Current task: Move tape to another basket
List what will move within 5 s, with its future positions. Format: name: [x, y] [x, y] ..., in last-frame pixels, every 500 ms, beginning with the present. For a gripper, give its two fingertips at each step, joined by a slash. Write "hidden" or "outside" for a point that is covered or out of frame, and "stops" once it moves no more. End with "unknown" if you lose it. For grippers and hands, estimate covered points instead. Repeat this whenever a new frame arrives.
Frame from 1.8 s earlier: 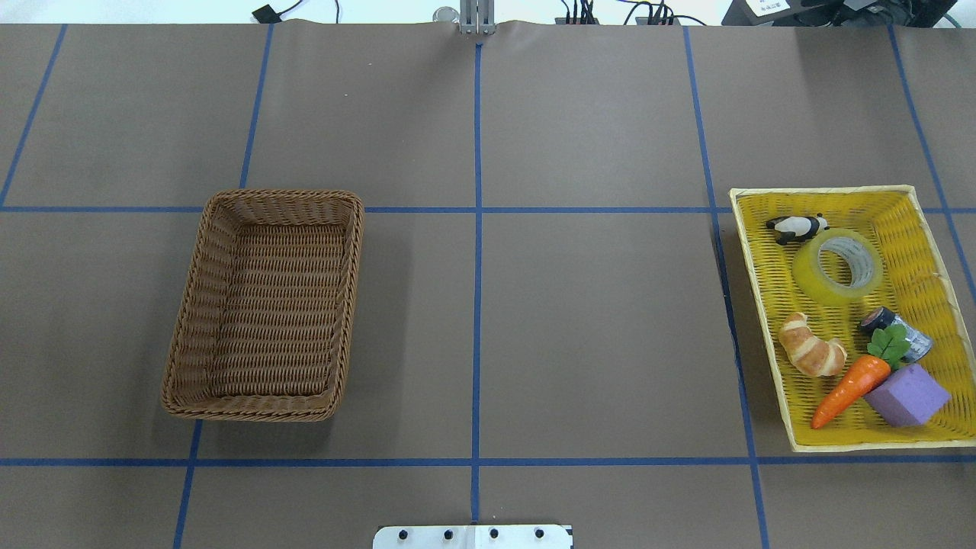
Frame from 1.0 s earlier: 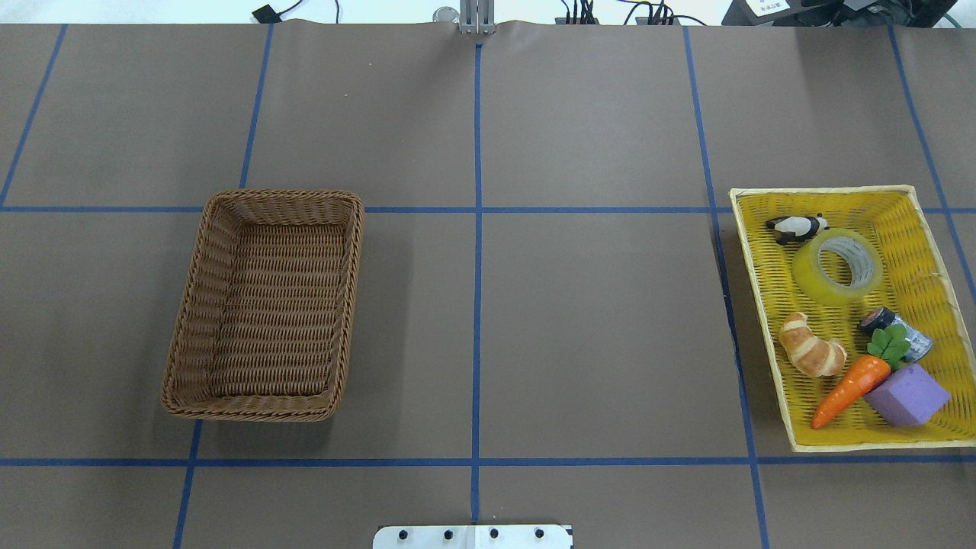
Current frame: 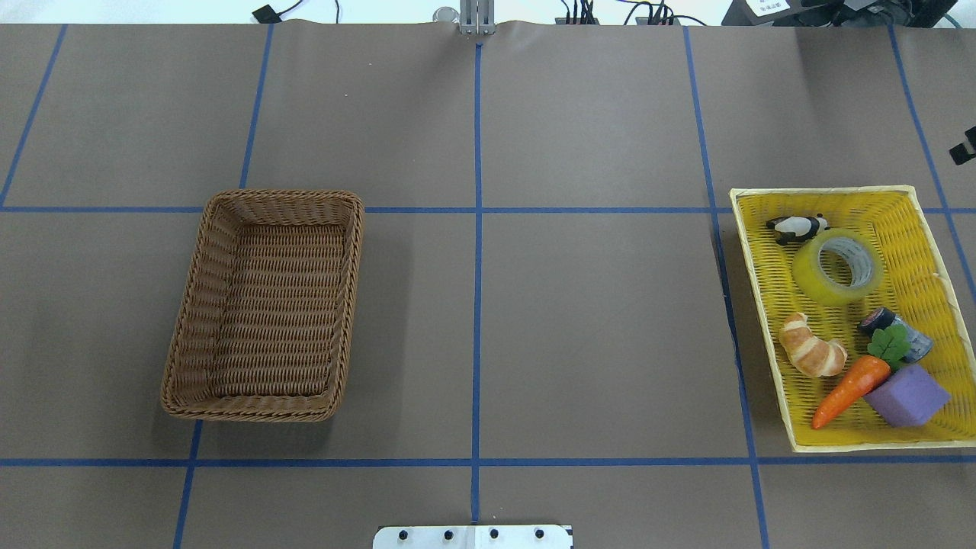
yellow tape roll: [837, 265] [837, 265] [837, 265] [837, 265] [837, 265] [837, 265] [835, 266] [826, 242] [795, 201] [705, 175] [615, 196]
robot's left gripper: outside outside outside outside outside outside outside outside outside outside [11, 160]/[48, 146]
robot's right gripper: [955, 160]/outside [868, 197]/[917, 178] [860, 223]/[904, 201] [853, 243]/[893, 218] [850, 260]/[889, 235] [845, 273]/[882, 249] [844, 265]/[862, 253] [854, 238]/[863, 232] [814, 191]/[823, 187] [724, 172]/[734, 170] [632, 197]/[641, 198]

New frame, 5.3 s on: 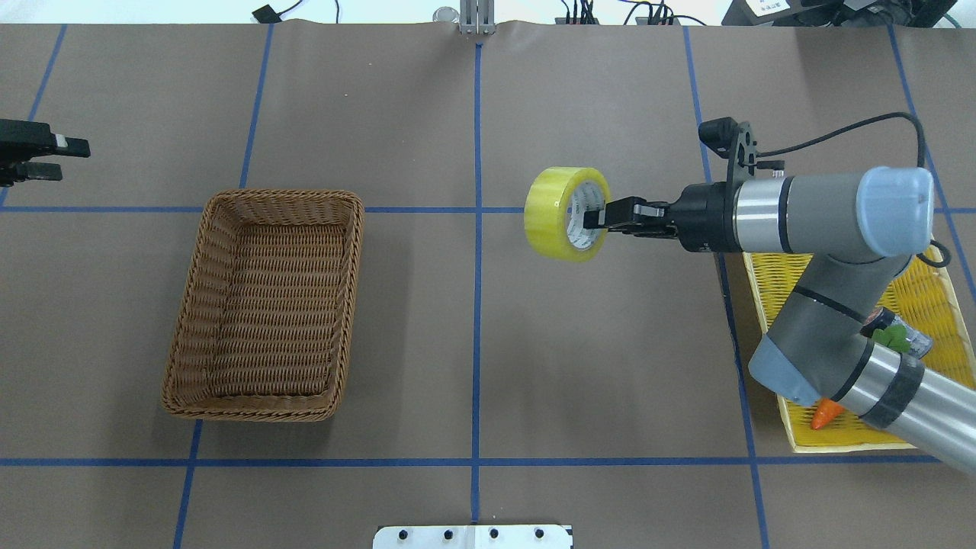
yellow tape roll: [567, 214] [499, 240] [453, 263] [426, 285] [420, 295] [419, 299] [419, 305] [416, 311] [416, 310] [413, 311] [391, 284]
robot's left gripper: [66, 172]/[91, 151] [168, 176]/[163, 127] [293, 206]/[271, 145] [349, 223]/[324, 152] [378, 259]/[357, 190] [406, 285]/[389, 218] [426, 295]/[413, 229] [431, 295]/[420, 232] [436, 291]/[428, 243] [436, 281]/[434, 265] [430, 281]/[429, 265]
robot's right gripper: [584, 221]/[592, 223] [512, 251]/[519, 255] [467, 276]/[473, 280] [441, 298]/[447, 302] [439, 305]/[445, 308] [438, 308]/[445, 311] [438, 313]/[445, 316] [435, 319]/[441, 322] [433, 319]/[442, 323] [443, 315]/[469, 329] [517, 304]/[536, 316]

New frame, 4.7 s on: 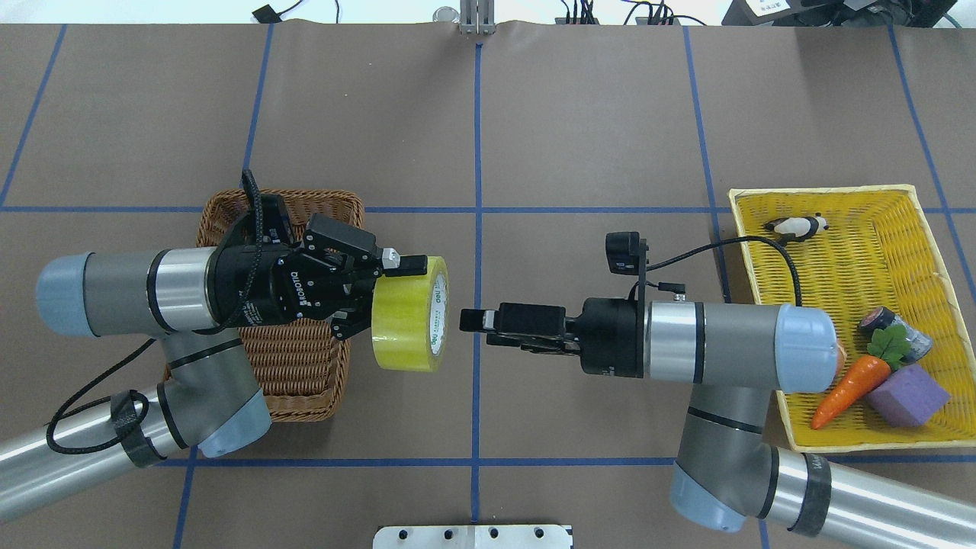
yellow tape roll: [410, 313] [376, 262] [342, 212] [296, 200] [262, 201] [229, 171] [205, 167] [211, 227] [225, 277] [263, 294] [283, 304]
robot's left gripper: [433, 284]/[431, 267] [423, 252]/[423, 236] [374, 182]/[378, 167] [326, 165]/[333, 153] [288, 189]/[297, 182] [263, 163]/[272, 157] [205, 143]/[215, 142] [194, 221]/[208, 223] [271, 288]/[286, 291] [290, 296]/[303, 300] [270, 284]/[319, 295]
robot's right gripper: [462, 319]/[486, 332] [569, 267]/[586, 280] [683, 174]/[701, 180] [795, 103]/[824, 98] [871, 81]/[908, 64] [927, 74]/[969, 48] [965, 73]/outside outside outside outside outside

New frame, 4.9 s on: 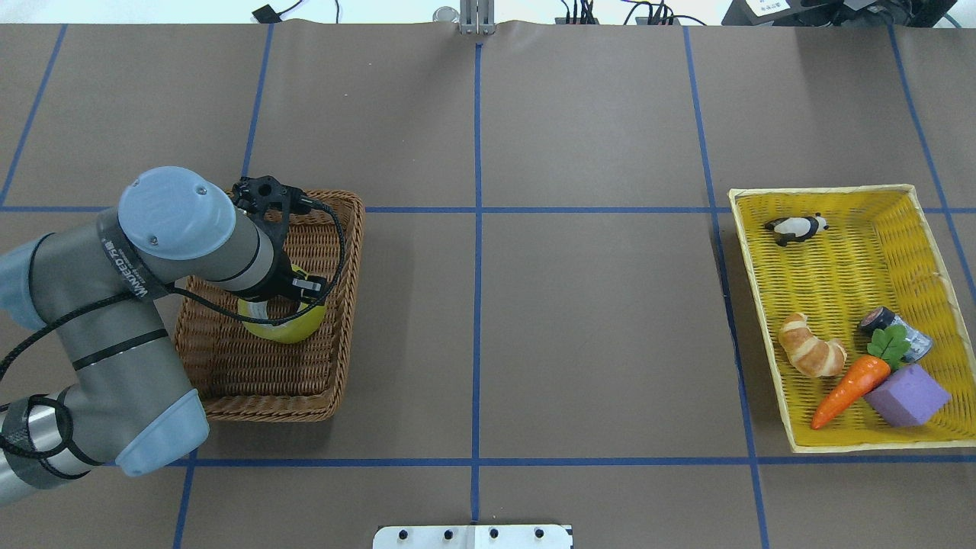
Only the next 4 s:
robot's left gripper: [279, 291]/[313, 299] [232, 243]/[292, 257] [51, 169]/[113, 191] outside outside outside outside stops

